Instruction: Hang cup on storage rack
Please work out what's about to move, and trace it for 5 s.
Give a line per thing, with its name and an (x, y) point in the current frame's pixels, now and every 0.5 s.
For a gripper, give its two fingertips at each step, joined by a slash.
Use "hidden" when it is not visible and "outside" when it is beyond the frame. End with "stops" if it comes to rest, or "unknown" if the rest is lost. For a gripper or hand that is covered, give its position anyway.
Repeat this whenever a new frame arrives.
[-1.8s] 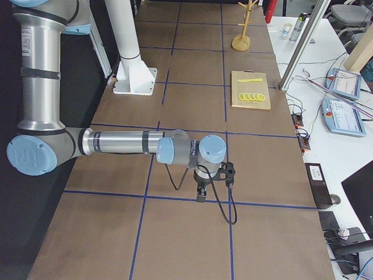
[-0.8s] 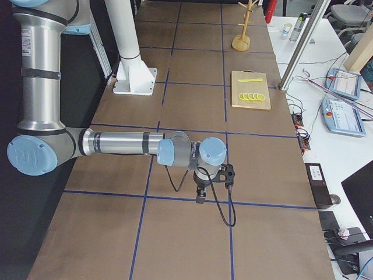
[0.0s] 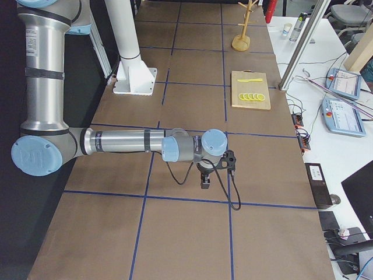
blue cup with yellow interior: hidden hidden (199, 155) (199, 155) (200, 136) (201, 116) (202, 97) (202, 89) (201, 84) stops
robot's right gripper: (203, 160)/(204, 179) (205, 150)/(205, 167) (203, 147)/(204, 163) (199, 153)/(200, 167) (199, 157)/(199, 159) (201, 133)/(201, 134) (202, 100)/(202, 101) (202, 81)/(202, 82) (200, 80)/(200, 80) (199, 81)/(199, 82) (201, 76)/(200, 82)

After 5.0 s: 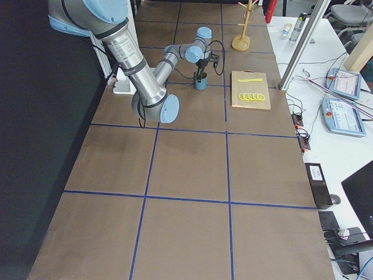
robot's left gripper: outside (206, 8)/(203, 10) (210, 24)/(204, 27) (209, 44)/(201, 47) (199, 61)/(192, 64) (194, 68)/(186, 72) (197, 69)/(190, 74) (198, 71)/(190, 75) (197, 73)/(189, 77) (198, 74)/(190, 78) (198, 76)/(192, 79)
robot's right gripper: (202, 76)/(200, 82) (209, 76)/(204, 87) (210, 102)/(207, 116) (208, 136)/(208, 152) (206, 158)/(207, 177) stops

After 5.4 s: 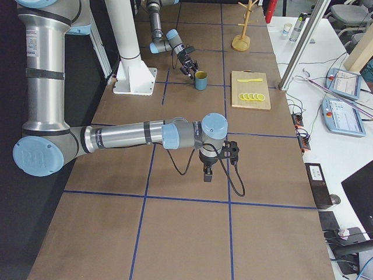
blue cup with yellow interior: (200, 81) (201, 80) (204, 76) (213, 65) (221, 54) (231, 42) (240, 30) (247, 22) (252, 17) (253, 14) (252, 13)
robot's left gripper: (197, 77)/(192, 80) (196, 78)/(193, 79) (198, 76)/(196, 77) (206, 66)/(205, 66) (212, 55)/(211, 55) (218, 46)/(218, 45) (231, 33)/(232, 31) (239, 22)/(241, 20) (245, 16)/(247, 13) (248, 13)/(249, 10) (247, 13)/(249, 10)

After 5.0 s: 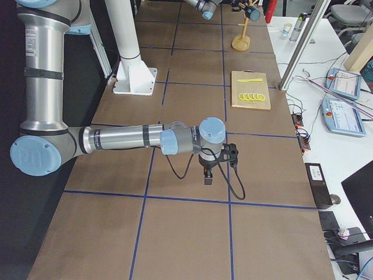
robot's left gripper: (247, 13)/(249, 10) (246, 12)/(248, 9) (245, 11)/(247, 9) (244, 12)/(246, 9) (243, 13)/(246, 9) (239, 16)/(246, 4) (234, 16)/(240, 5) (230, 17)/(233, 9) (230, 17)/(231, 15) (230, 16)/(230, 20) (231, 12)/(231, 18)

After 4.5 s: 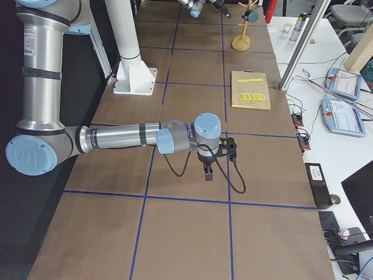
robot's left gripper: (230, 17)/(230, 20) (231, 13)/(231, 19) (228, 7)/(228, 12) outside/(222, 3) outside/(208, 3) outside/(201, 3) outside/(200, 2) outside/(200, 2) outside/(202, 1) outside/(203, 2) outside/(207, 2)
robot's right gripper: (206, 158)/(208, 177) (207, 159)/(208, 178) (207, 161)/(208, 180) (205, 162)/(207, 181) (204, 164)/(205, 183) (201, 170)/(204, 189) (200, 172)/(203, 191) (200, 173)/(203, 192) (199, 173)/(203, 192) (194, 179)/(198, 198) (196, 179)/(200, 198)

